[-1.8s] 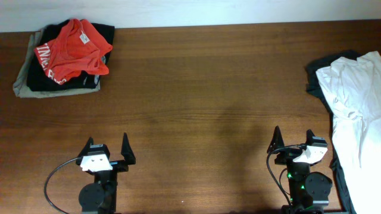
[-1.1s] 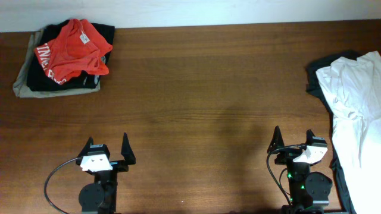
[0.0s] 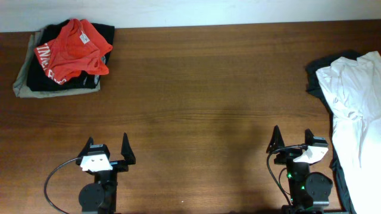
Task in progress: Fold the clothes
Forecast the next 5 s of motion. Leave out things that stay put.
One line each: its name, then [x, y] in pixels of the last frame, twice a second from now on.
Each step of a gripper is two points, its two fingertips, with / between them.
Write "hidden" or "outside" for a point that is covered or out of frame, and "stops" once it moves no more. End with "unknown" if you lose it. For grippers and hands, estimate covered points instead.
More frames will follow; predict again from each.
robot's right gripper: [277, 127]/[306, 130] [256, 135]/[266, 132] [285, 120]/[304, 112] [307, 49]/[345, 58] [323, 55]/[359, 61] [335, 81]/[362, 91] [329, 90]/[348, 97] [333, 93]/[349, 99] [332, 96]/[340, 100] [331, 98]/[340, 102] [334, 99]/[340, 102]

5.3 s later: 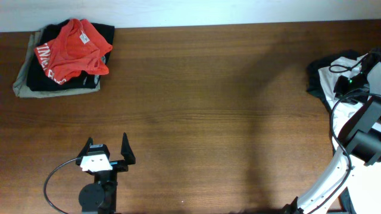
robot's right gripper: [336, 98]/[341, 101] [340, 98]/[340, 98] [353, 83]/[353, 84] [352, 81]/[352, 81] [339, 90]/[346, 94] [337, 101]/[337, 101] [343, 93]/[343, 93] [341, 91]/[342, 92] [340, 89]/[345, 93] [340, 94]/[341, 95] [341, 94]/[341, 94]

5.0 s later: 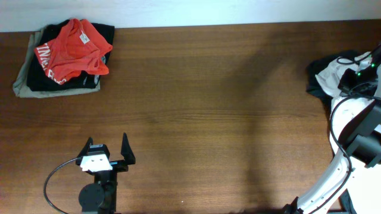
white t-shirt: [358, 125] [360, 122] [296, 100] [238, 101] [207, 101] stops
robot's left gripper: [90, 139]/[122, 134] [90, 139]/[122, 134] [90, 139]/[122, 134] [90, 139]/[122, 134] [90, 139]/[122, 134] [90, 139]/[122, 134] [99, 132]/[131, 133] [100, 111]/[135, 120] [142, 64]/[163, 75] [152, 63]/[168, 70] [158, 60]/[174, 70]
robot's right gripper: [341, 94]/[341, 94] [328, 75]/[329, 75] [249, 36]/[249, 36] [138, 101]/[143, 99] [215, 70]/[244, 68] [261, 72]/[289, 77] [270, 72]/[298, 78] stops

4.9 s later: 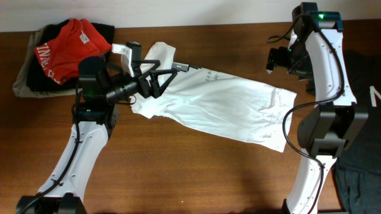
robot's left gripper: [158, 62]/[174, 70] [159, 65]/[174, 73] [164, 103]/[186, 97] [164, 113]/[183, 96] [168, 108]/[185, 91] [167, 107]/[184, 89] [170, 98]/[176, 91] [171, 96]/[174, 93] [170, 96]/[173, 92] stops
robot's right gripper: [269, 72]/[298, 78] [269, 72]/[298, 78] [269, 72]/[298, 78] [269, 72]/[298, 78] [269, 72]/[298, 78] [269, 72]/[298, 78] [269, 72]/[298, 78] [267, 67]/[294, 74] [264, 86]/[292, 94] [250, 117]/[281, 122] [258, 132]/[278, 140]

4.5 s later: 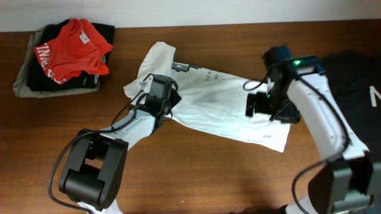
white t-shirt: [207, 101] [207, 101] [207, 101] [207, 101] [207, 101] [204, 107] [189, 121] [192, 131] [201, 109] [190, 108] [190, 108]
robot's left gripper: [169, 95]/[172, 92] [168, 96]/[171, 93] [168, 96]/[172, 93] [168, 96]/[172, 92] [168, 96]/[171, 93] [163, 87]/[163, 87] [131, 82]/[131, 82] [86, 103]/[86, 103] [126, 37]/[128, 36] [138, 55]/[164, 49] [127, 71]/[159, 70]
robot's right gripper: [250, 117]/[281, 122] [258, 132]/[278, 140] [259, 134]/[274, 140] [260, 135]/[271, 139] [265, 135]/[265, 135] [268, 126]/[268, 126] [294, 113]/[294, 113] [327, 103]/[327, 103] [305, 50]/[305, 50] [276, 64]/[300, 76] [274, 81]/[304, 92]

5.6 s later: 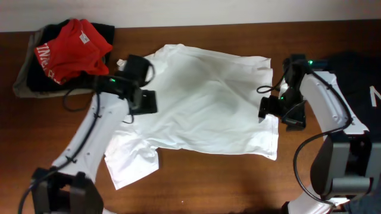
robot's left gripper: [118, 109]/[148, 105] [96, 120]/[123, 108] [105, 129]/[130, 118] [100, 126]/[124, 115] [101, 131]/[124, 120] [103, 135]/[125, 125] [103, 135]/[125, 125] [103, 135]/[125, 125] [103, 135]/[125, 125] [103, 135]/[126, 124] [124, 135]/[124, 135]
robot's right gripper: [260, 121]/[285, 129] [247, 132]/[272, 140] [250, 139]/[274, 146] [255, 138]/[279, 145] [253, 144]/[280, 152] [252, 149]/[278, 157] [254, 146]/[274, 153] [255, 150]/[274, 156] [268, 154]/[288, 163] [275, 156]/[275, 156] [289, 156]/[289, 156]

